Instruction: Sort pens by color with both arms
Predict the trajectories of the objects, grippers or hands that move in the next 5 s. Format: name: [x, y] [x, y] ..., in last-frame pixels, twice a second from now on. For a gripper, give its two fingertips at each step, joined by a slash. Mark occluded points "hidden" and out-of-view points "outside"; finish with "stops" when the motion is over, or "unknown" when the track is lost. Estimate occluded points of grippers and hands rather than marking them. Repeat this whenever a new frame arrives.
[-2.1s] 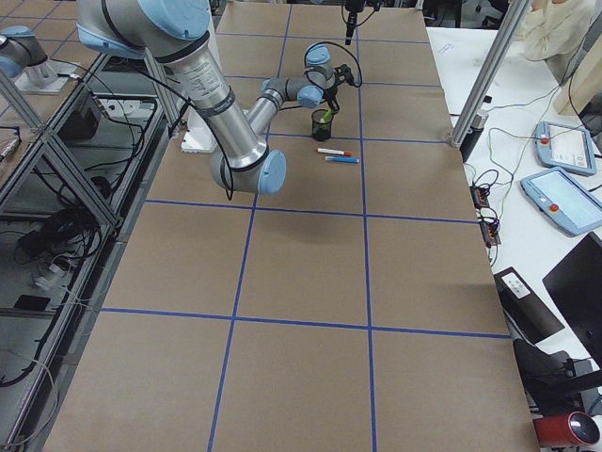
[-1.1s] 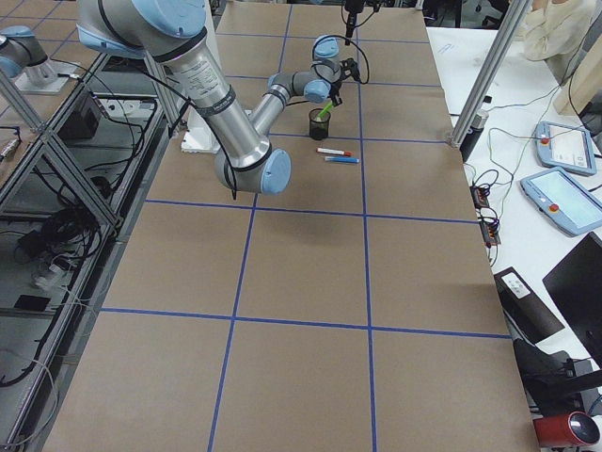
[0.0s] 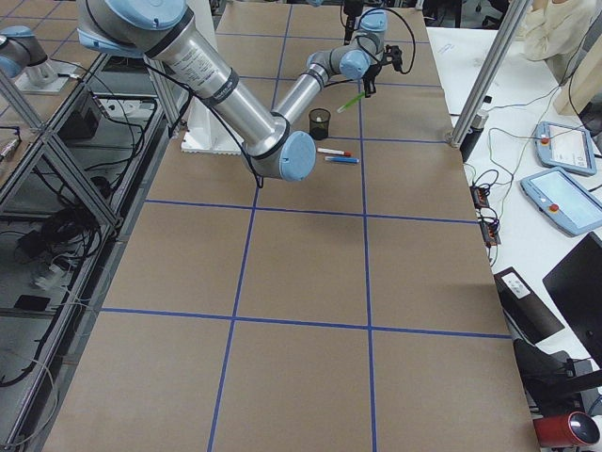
green highlighter pen: [351, 103] [348, 112] [345, 121] [343, 131] [343, 136] [344, 140] stops
robot's left gripper: [348, 42]/[346, 48] [346, 42]/[345, 49] [346, 42]/[345, 48] [346, 42]/[345, 49] [346, 42]/[345, 49] [345, 47]/[345, 53] [339, 62]/[340, 69] [338, 79]/[333, 85] [334, 94]/[328, 100] [328, 106]/[322, 111] [328, 112]/[321, 118]
robot's right gripper: [366, 93]/[367, 97] [376, 105]/[376, 108] [370, 117]/[370, 120] [358, 125]/[359, 128] [356, 127]/[357, 131] [369, 115]/[372, 129] [379, 119]/[388, 138] [383, 121]/[392, 141] stops

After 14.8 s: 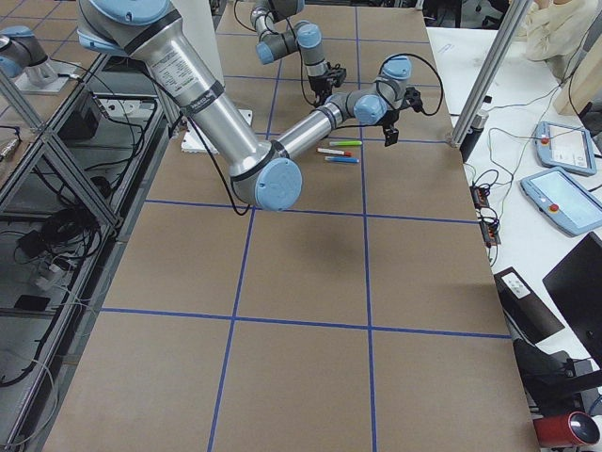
robot's left gripper: [329, 114]/[327, 118] [330, 114]/[328, 117] [331, 113]/[330, 116] [332, 113]/[330, 115] [332, 111]/[330, 113] [338, 98]/[337, 100] [353, 81]/[352, 83] [373, 86]/[373, 88] [377, 95]/[377, 97] [370, 102]/[369, 104] [363, 109]/[362, 111]

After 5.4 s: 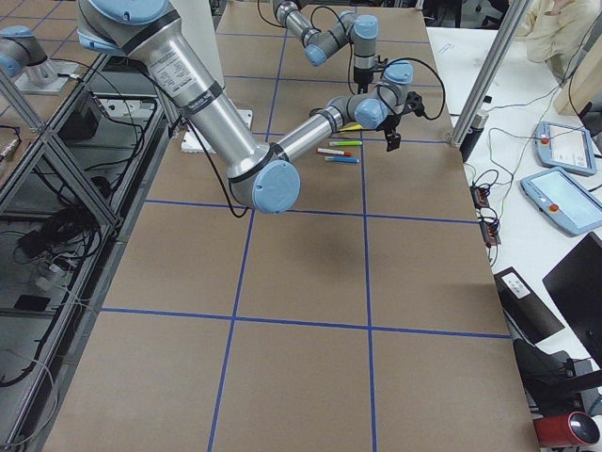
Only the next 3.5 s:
robot's left gripper: [362, 108]/[361, 113] [371, 93]/[370, 102] [392, 48]/[391, 57] [400, 8]/[395, 17] outside outside outside outside
robot's right gripper: [379, 132]/[389, 150] [387, 136]/[397, 156] [412, 166]/[424, 189] [425, 201]/[437, 227] [419, 247]/[431, 278] [392, 278]/[402, 312] [375, 295]/[382, 331] [370, 298]/[375, 334]

